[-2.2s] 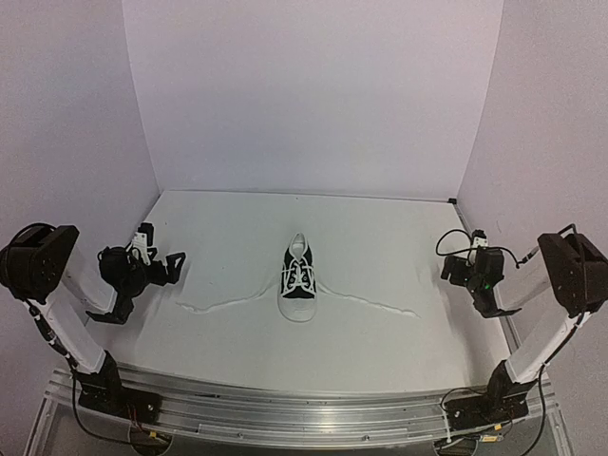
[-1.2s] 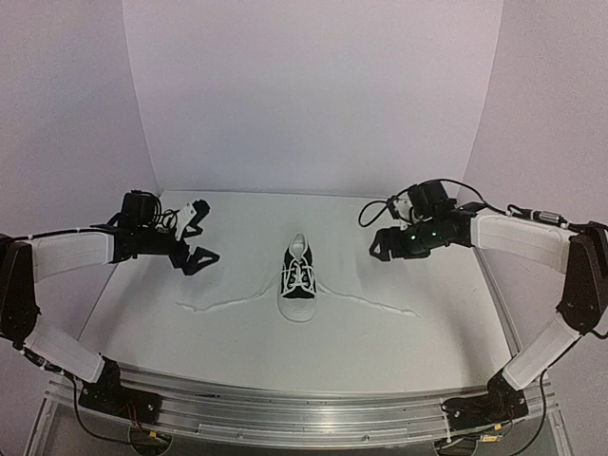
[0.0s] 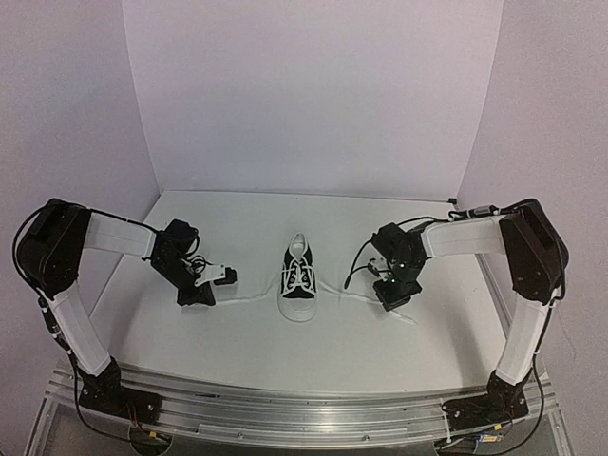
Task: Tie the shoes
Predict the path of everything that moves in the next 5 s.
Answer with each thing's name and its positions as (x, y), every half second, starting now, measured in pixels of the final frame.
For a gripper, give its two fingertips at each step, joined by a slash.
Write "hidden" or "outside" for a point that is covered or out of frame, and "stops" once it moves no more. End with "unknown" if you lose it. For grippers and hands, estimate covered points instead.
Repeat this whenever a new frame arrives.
white shoelace: (299, 286) (301, 274) (293, 272) (287, 276) (283, 280) (281, 281) (281, 281) (281, 282) (283, 284) (284, 288) (284, 290)
robot's left gripper: (213, 303)/(213, 303) (239, 256)/(239, 257) (258, 258)/(258, 258) (258, 261)/(258, 262) (252, 251)/(252, 252) (234, 264)/(234, 264) (230, 266)/(230, 266) (230, 266)/(230, 267) (238, 280)/(238, 281) (247, 296)/(242, 319) (264, 259)/(264, 270)
robot's right gripper: (387, 308)/(387, 308) (366, 252)/(366, 252) (275, 211)/(275, 211) (237, 259)/(255, 264) (271, 208)/(294, 212) (244, 310)/(260, 295) (241, 313)/(253, 302) (253, 312)/(253, 312) (268, 290)/(268, 290) (295, 303)/(295, 303) (300, 301)/(300, 301)

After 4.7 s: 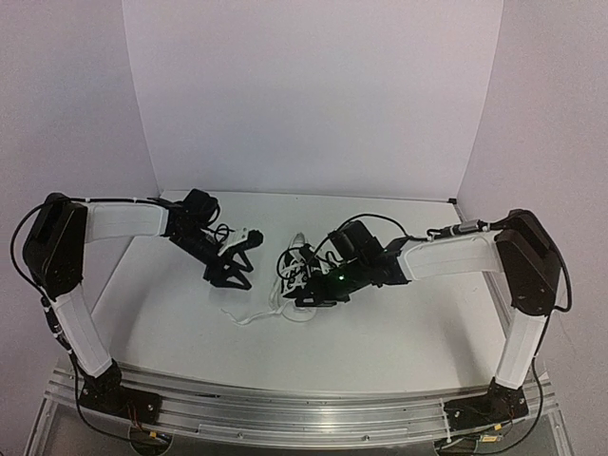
white shoelace: (284, 290) (284, 290) (284, 289) (285, 287) (286, 283) (289, 275) stops
robot's left gripper: (252, 271)/(250, 288) (274, 261)/(275, 268) (275, 269)/(277, 277) (278, 272)/(278, 276) (276, 273)/(276, 273) (281, 243)/(282, 244) (282, 261)/(282, 261) (285, 259)/(286, 272) (269, 242)/(274, 252) (281, 255)/(283, 259) (280, 233)/(280, 234)
robot's right gripper: (298, 303)/(298, 303) (298, 297)/(298, 297) (297, 295)/(297, 295) (299, 292)/(299, 292) (300, 287)/(300, 287) (285, 255)/(285, 255) (288, 260)/(288, 260) (295, 254)/(295, 254) stops

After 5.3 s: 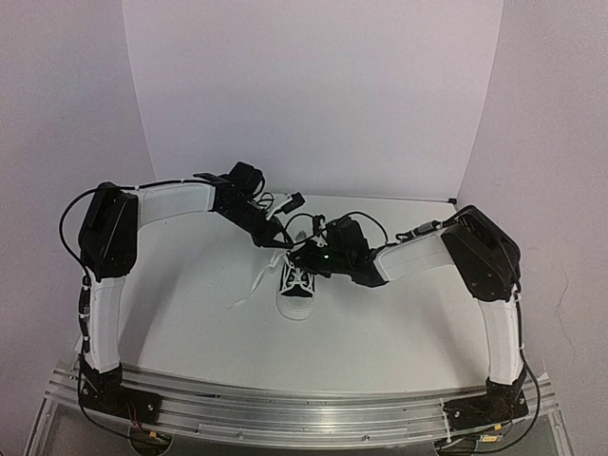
robot's left gripper: (291, 247)/(291, 247) (293, 283)/(293, 283) (292, 284)/(293, 286) (290, 269)/(295, 281) (280, 256)/(284, 270) (273, 242)/(277, 249) (270, 247)/(274, 254) (271, 246)/(274, 254) (270, 246)/(274, 255) (239, 260)/(241, 278) (247, 290)/(246, 308)
robot's right gripper: (291, 257)/(291, 257) (297, 261)/(302, 264) (309, 250)/(317, 256) (308, 249)/(318, 255) (310, 249)/(319, 253) (297, 225)/(309, 230) (271, 233)/(285, 240) (266, 232)/(275, 238) (275, 235)/(275, 235) (283, 233)/(283, 233) (283, 233)/(283, 233)

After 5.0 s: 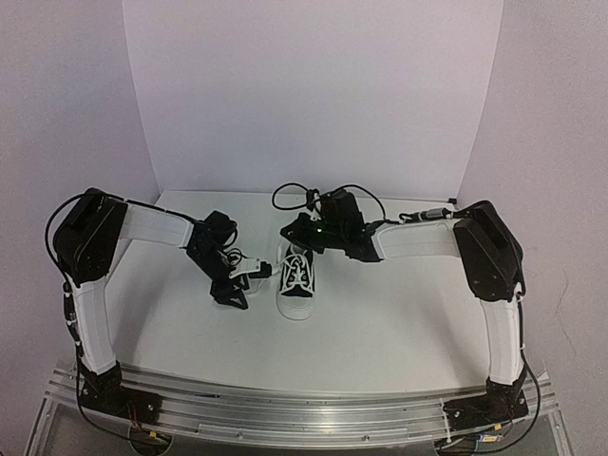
white shoelace: (289, 273) (294, 267) (300, 262) (300, 266) (301, 270) (301, 272) (301, 270) (301, 269) (302, 270) (303, 273) (305, 275)
robot's left gripper: (247, 290)/(246, 308) (247, 286)/(247, 286) (215, 264)/(215, 264) (202, 249)/(202, 249) (197, 261)/(197, 261) (211, 248)/(211, 249) (238, 199)/(238, 199) (239, 194)/(239, 195) (237, 201)/(237, 201) (238, 279)/(231, 305) (281, 245)/(279, 263)
robot's right gripper: (283, 233)/(283, 233) (292, 224)/(293, 224) (402, 214)/(402, 214) (420, 250)/(420, 250) (423, 285)/(424, 286) (407, 282)/(417, 291) (348, 227)/(371, 226) (269, 258)/(278, 241) (276, 244)/(276, 243) (287, 250)/(287, 250) (289, 243)/(289, 243)

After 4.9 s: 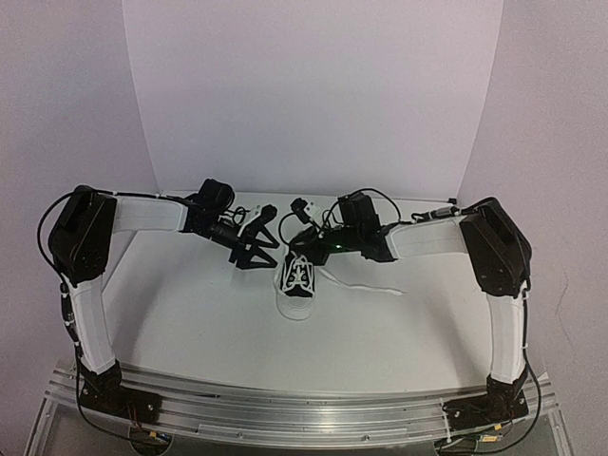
white shoelace: (305, 276) (305, 274) (305, 274) (305, 275) (305, 276) (305, 276) (305, 275) (304, 272) (299, 264) (296, 267) (295, 269)
robot's left gripper: (278, 246)/(276, 264) (291, 243)/(289, 256) (299, 245)/(298, 257) (300, 260)/(300, 260) (300, 263)/(300, 263) (300, 262)/(301, 262) (301, 262)/(301, 262) (302, 261)/(302, 261) (302, 263)/(302, 263) (300, 265)/(300, 266) (300, 267)/(300, 268)
robot's right gripper: (289, 245)/(289, 245) (288, 232)/(288, 232) (288, 230)/(288, 230) (295, 241)/(295, 241) (311, 245)/(334, 242) (383, 264)/(411, 270) (377, 289)/(401, 288) (387, 286)/(387, 286) (303, 192)/(303, 192) (267, 215)/(272, 217) (283, 207)/(305, 220)

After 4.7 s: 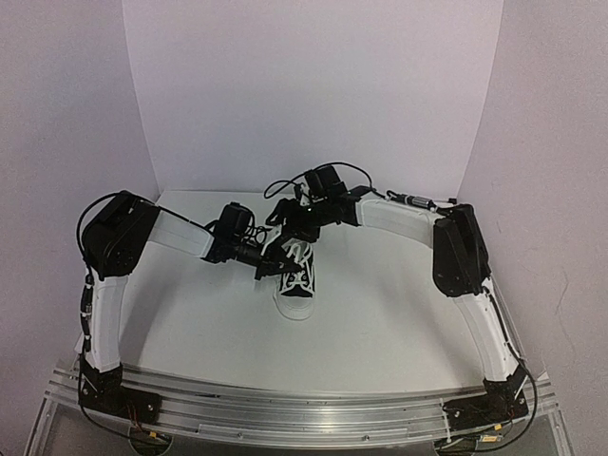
robot's left gripper: (299, 268)/(299, 268) (300, 267)/(300, 268) (299, 268)/(299, 268) (300, 266)/(300, 267) (300, 264)/(300, 264) (300, 264)/(300, 264) (289, 241)/(280, 268) (273, 232)/(270, 254) (281, 256)/(281, 256) (277, 260)/(277, 260) (288, 290)/(288, 290)
robot's right gripper: (268, 223)/(290, 235) (298, 201)/(318, 214) (292, 224)/(308, 233) (297, 242)/(312, 253) (287, 235)/(302, 246) (293, 246)/(293, 246) (297, 247)/(297, 247) (298, 244)/(298, 244) (296, 239)/(296, 239) (293, 229)/(293, 229) (294, 232)/(295, 232)

